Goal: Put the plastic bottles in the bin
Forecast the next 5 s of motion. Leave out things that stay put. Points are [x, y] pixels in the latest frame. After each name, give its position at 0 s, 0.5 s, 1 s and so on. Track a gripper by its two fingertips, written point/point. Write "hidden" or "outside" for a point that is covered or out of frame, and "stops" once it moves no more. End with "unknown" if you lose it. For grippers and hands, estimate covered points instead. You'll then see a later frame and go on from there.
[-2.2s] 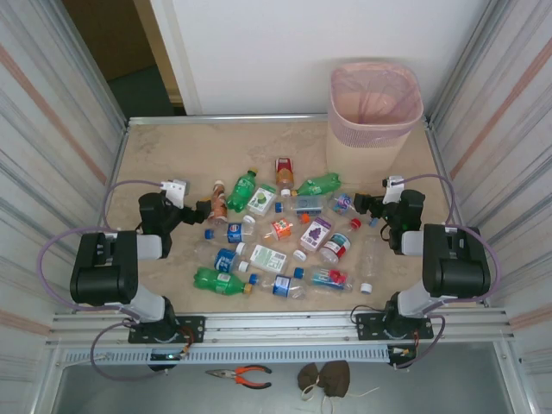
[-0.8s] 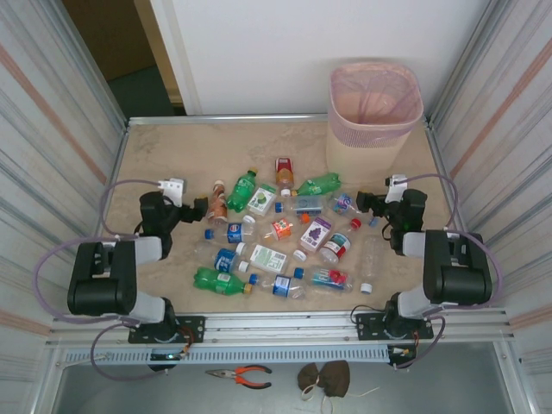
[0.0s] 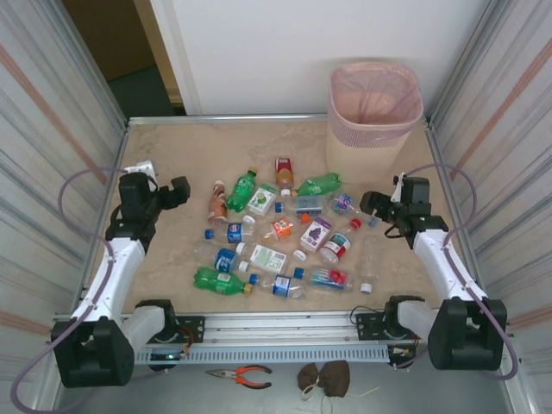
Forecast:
clear unlabelled bottle with white cap: [369, 263] [369, 263] [369, 264] [369, 261] [371, 253] [380, 198] hidden hidden hidden hidden hidden
robot's left gripper: [152, 189]/[182, 182] [165, 190]/[192, 186] [160, 192]/[183, 184] stops
robot's right gripper: [366, 200]/[390, 208] [366, 233]/[390, 250] [363, 256]/[385, 273] [365, 260]/[381, 273] [369, 252]/[384, 264] [378, 187]/[397, 196] [367, 100]/[387, 105] [356, 73]/[374, 76] [341, 110]/[357, 112] [335, 135]/[351, 137] [335, 136]/[354, 138]

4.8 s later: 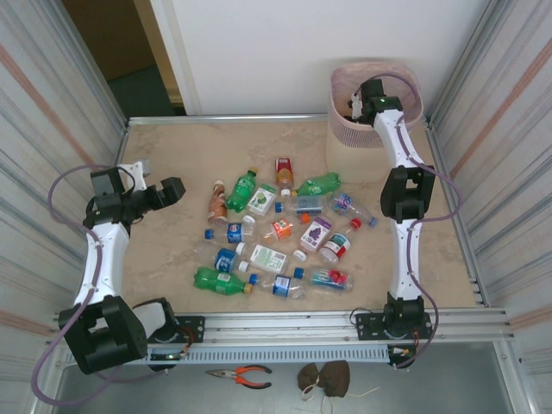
brown coffee bottle: [217, 203] [217, 203] [217, 203] [217, 202] [217, 200] [213, 193] [218, 185] [237, 174] [256, 162] [265, 160] [266, 160]
robot's left gripper: [160, 193]/[183, 185] [166, 195]/[188, 189] [191, 203]/[213, 199] [204, 211]/[227, 210] [211, 217]/[230, 216] [210, 216]/[225, 216] [205, 192]/[220, 193] [231, 174]/[242, 181] [255, 175]/[265, 184] [265, 177]/[274, 187] [264, 175]/[274, 186]
robot's right gripper: [335, 137]/[353, 139] [342, 120]/[362, 122] [365, 93]/[388, 97] [377, 116]/[403, 121] [380, 137]/[406, 143] [382, 137]/[407, 143] [365, 137]/[389, 143] [319, 139]/[340, 141] [273, 142]/[292, 142] [265, 134]/[278, 136] [268, 133]/[277, 134]

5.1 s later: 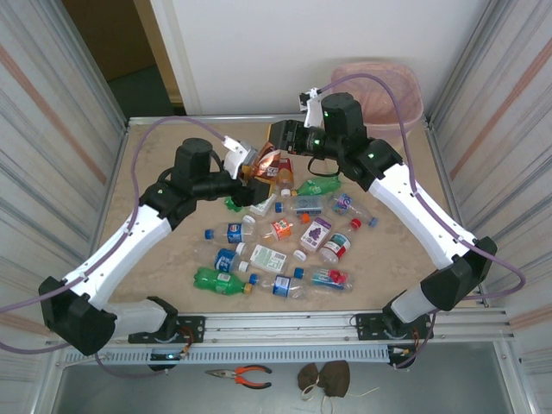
brown coffee bottle: [266, 160] [306, 131] [333, 119] [359, 107] [364, 113] hidden hidden hidden hidden hidden hidden
robot's left gripper: [263, 174]/[274, 186] [248, 174]/[262, 188] [243, 177]/[259, 190] [243, 180]/[259, 193] [239, 180]/[255, 192] [238, 182]/[254, 193] [239, 183]/[255, 194] [235, 195]/[251, 202] [223, 198]/[239, 202] [224, 193]/[244, 198] [228, 194]/[247, 198]
robot's right gripper: [269, 132]/[277, 134] [316, 98]/[324, 100] [366, 50]/[377, 51] [363, 68]/[374, 67] [356, 111]/[365, 109] [350, 132]/[361, 131] [347, 132]/[363, 130] [356, 102]/[375, 102] [360, 95]/[382, 95] [365, 122]/[388, 123] [367, 127]/[390, 128]

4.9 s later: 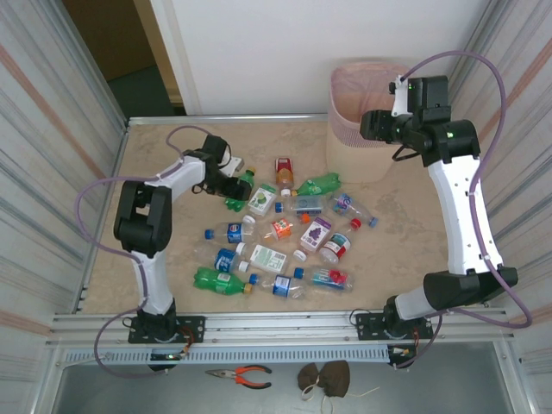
green bottle with yellow cap: [240, 190] [238, 189] [235, 186] [240, 168] [258, 160] [265, 158] [269, 158] [273, 158] [314, 131] [360, 95] [380, 103]
robot's left gripper: [227, 193]/[247, 197] [228, 197]/[243, 200] [227, 197]/[241, 200] [231, 178]/[244, 182] [252, 170]/[263, 179] [261, 173]/[272, 182] [264, 172]/[274, 181] [263, 170]/[275, 180] [256, 164]/[270, 176] [252, 171]/[266, 184] [251, 173]/[265, 185]
robot's right gripper: [367, 124]/[391, 125] [365, 132]/[388, 133] [356, 133]/[379, 135] [328, 140]/[347, 143] [294, 139]/[311, 142] [278, 129]/[292, 133] [274, 132]/[283, 135] [277, 131]/[284, 133] [323, 103]/[330, 106] [377, 58]/[387, 60] [381, 75]/[391, 74]

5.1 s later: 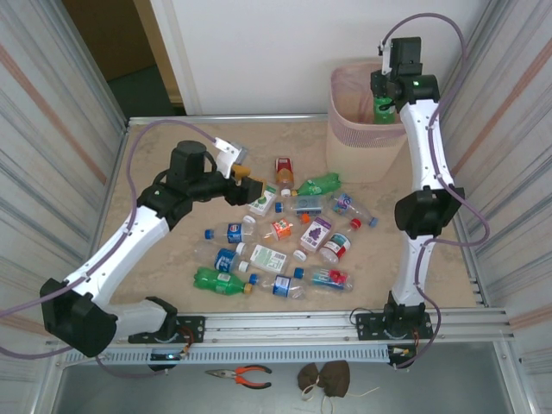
square clear bottle with white and green label: [260, 203] [260, 203] [260, 203] [260, 203] [260, 203] [260, 203] [259, 202] [253, 195] [254, 171] [261, 144] [270, 144]
robot's left gripper: [251, 173]/[265, 185] [254, 178]/[268, 188] [255, 182]/[269, 192] [254, 190]/[268, 198] [250, 195]/[266, 203] [248, 199]/[268, 209] [250, 200]/[268, 210] [247, 198]/[262, 206] [244, 171]/[259, 179] [258, 144]/[268, 156] [275, 151]/[274, 173]
robot's right gripper: [380, 81]/[390, 80] [372, 116]/[380, 115] [363, 127]/[377, 125] [365, 117]/[383, 115] [373, 94]/[395, 93] [375, 104]/[399, 102] [378, 120]/[403, 119] [377, 124]/[402, 123] [358, 129]/[381, 131] [333, 125]/[350, 120] [296, 152]/[306, 126]

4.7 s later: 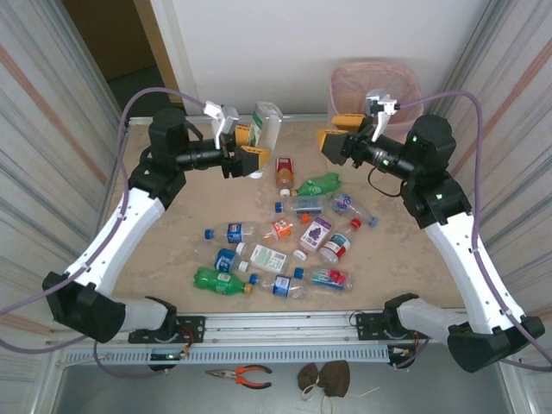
square clear bottle with white and green label: [264, 137] [273, 148] [282, 158] [298, 135] [314, 110] [361, 93] [369, 93] [366, 103] hidden hidden hidden
robot's left gripper: [261, 139]/[268, 154] [282, 161]/[277, 184] [284, 162]/[278, 187] [282, 155]/[276, 188] [263, 152]/[268, 186] [261, 154]/[268, 183] [258, 157]/[267, 180] [254, 158]/[266, 178] [253, 163]/[265, 180] [247, 171]/[262, 182] [220, 197]/[241, 194]
robot's right gripper: [319, 131]/[334, 120] [284, 159]/[291, 129] [278, 167]/[281, 141] [278, 163]/[282, 139] [302, 114]/[319, 98] [376, 64]/[394, 74] [383, 75]/[389, 94] [375, 90]/[377, 109] [369, 102]/[371, 123] [371, 96]/[374, 121] [385, 67]/[388, 96]

